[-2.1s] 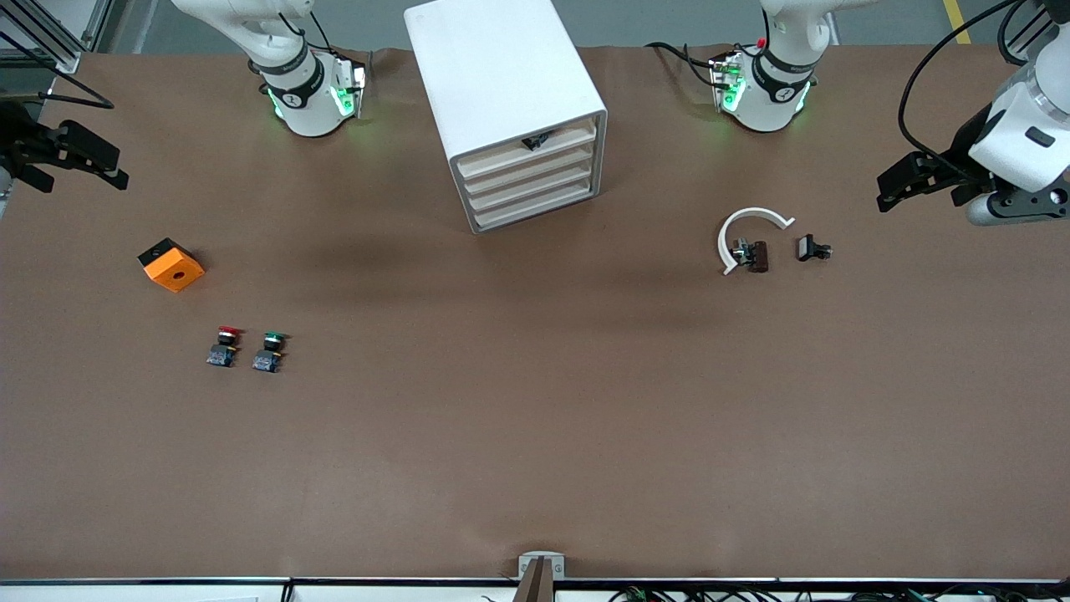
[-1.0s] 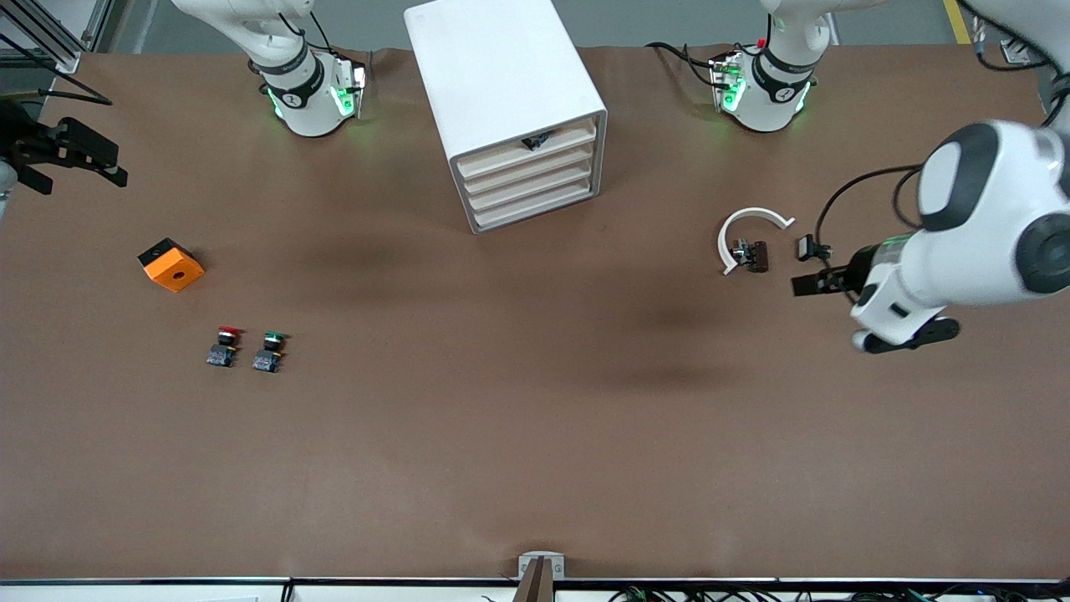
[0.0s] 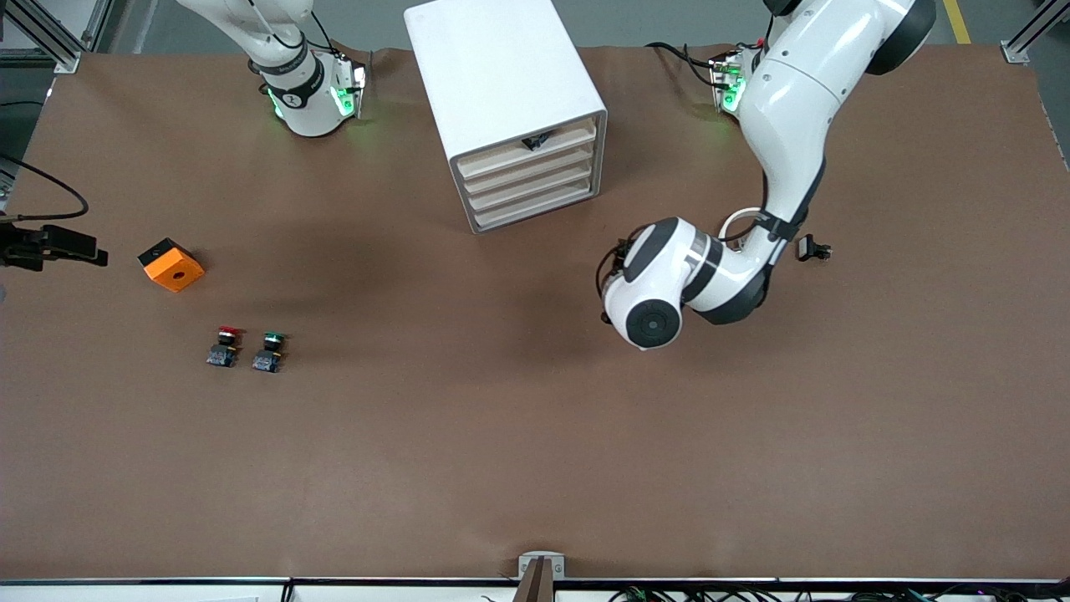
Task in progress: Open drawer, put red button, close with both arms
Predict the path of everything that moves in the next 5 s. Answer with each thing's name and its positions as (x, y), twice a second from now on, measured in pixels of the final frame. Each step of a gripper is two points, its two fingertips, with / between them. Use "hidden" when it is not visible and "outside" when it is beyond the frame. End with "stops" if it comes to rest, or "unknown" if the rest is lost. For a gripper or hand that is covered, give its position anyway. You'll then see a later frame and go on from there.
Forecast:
red push button: (224, 346) (224, 346) (224, 346) (224, 346) (224, 346) (224, 346) (225, 346) (228, 344) (248, 329) (297, 308) (395, 276)
white drawer: (513, 120) (513, 120) (513, 120) (513, 120) (513, 120) (517, 132) (529, 167) (540, 197) stops
robot's left gripper: (606, 296)/(615, 253) (557, 250)/(555, 208) (541, 206)/(536, 178) (539, 186)/(536, 166) (534, 172)/(532, 163) (533, 168)/(532, 163) (545, 208)/(544, 203) (561, 254)/(559, 240) (595, 315)/(596, 271) (667, 345)/(692, 299) (737, 345)/(784, 316)
robot's right gripper: (43, 264)/(103, 259) (75, 294)/(130, 299) (132, 321)/(178, 331) (166, 352)/(209, 360) (187, 349)/(228, 357) (194, 349)/(235, 357) (199, 351)/(239, 360) (216, 350)/(236, 354) (214, 336)/(233, 341) (283, 316)/(301, 325) (381, 287)/(398, 300)

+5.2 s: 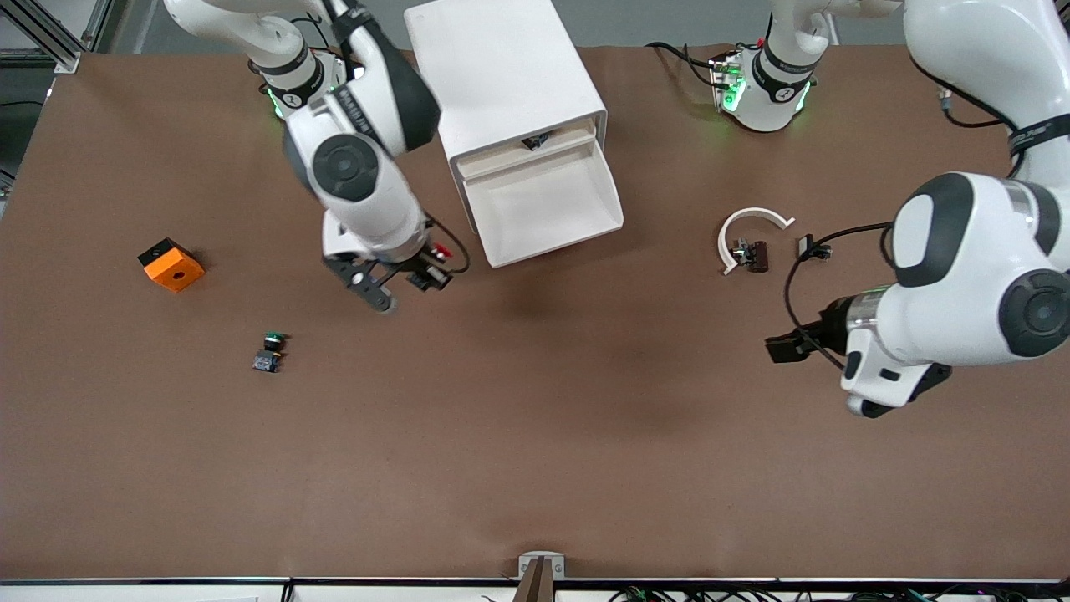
red push button: (433, 264) (499, 227) (545, 199) (565, 208) (572, 211) (577, 209) (573, 213) hidden hidden hidden hidden
white drawer: (540, 197) (540, 197) (540, 197) (540, 197) (540, 197) (540, 197) (540, 197) (540, 197) (529, 168) (519, 136) (514, 122)
robot's left gripper: (771, 344)/(820, 318) (793, 324)/(849, 306) (774, 311)/(829, 299) (734, 304)/(788, 297) (700, 302)/(752, 299) (663, 299)/(713, 294) (613, 286)/(661, 277) (561, 263)/(605, 251) (532, 240)/(575, 226) (506, 206)/(546, 190) (496, 202)/(535, 184)
robot's right gripper: (418, 268)/(434, 282) (484, 231)/(498, 245) (530, 199)/(545, 213) (549, 210)/(562, 223) (551, 211)/(564, 225) (547, 192)/(579, 222) (517, 202)/(557, 232) (424, 213)/(474, 240) (307, 221)/(366, 241) (179, 239)/(243, 245) (115, 237)/(181, 241)

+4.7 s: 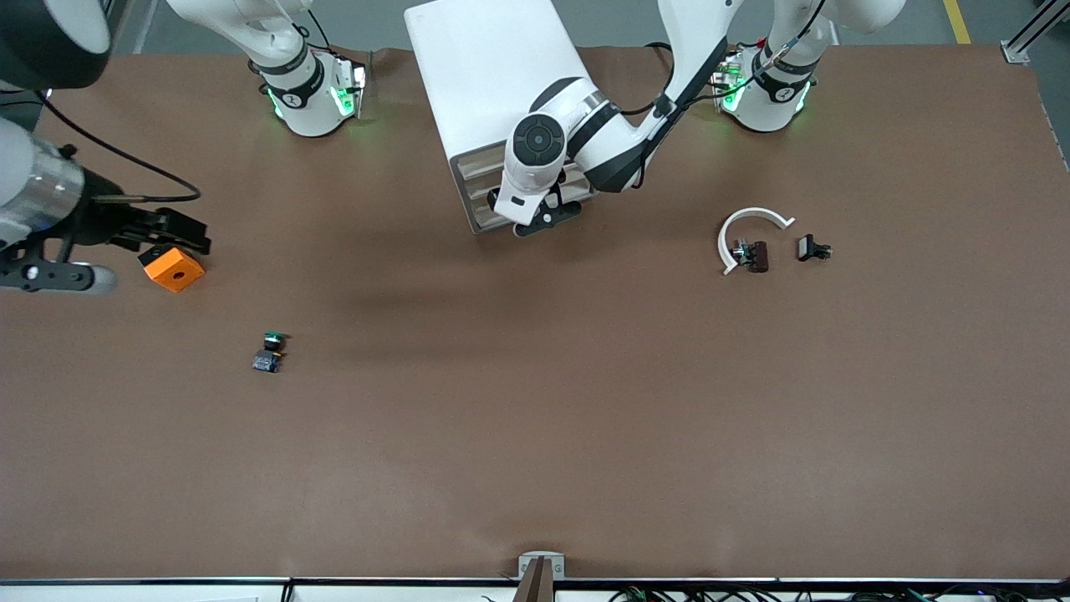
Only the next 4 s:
robot's left gripper: (503, 203)/(542, 186) (495, 210)/(534, 192) (567, 318)/(608, 295) (700, 350)/(745, 323) (832, 313)/(890, 293) (892, 223)/(964, 216) (878, 173)/(951, 169) (889, 178)/(961, 172) (897, 184)/(968, 176)
robot's right gripper: (141, 244)/(205, 247) (117, 235)/(185, 237) (90, 237)/(158, 237) (75, 232)/(144, 234) (58, 216)/(127, 217) (42, 202)/(112, 205) (57, 190)/(125, 193) stops

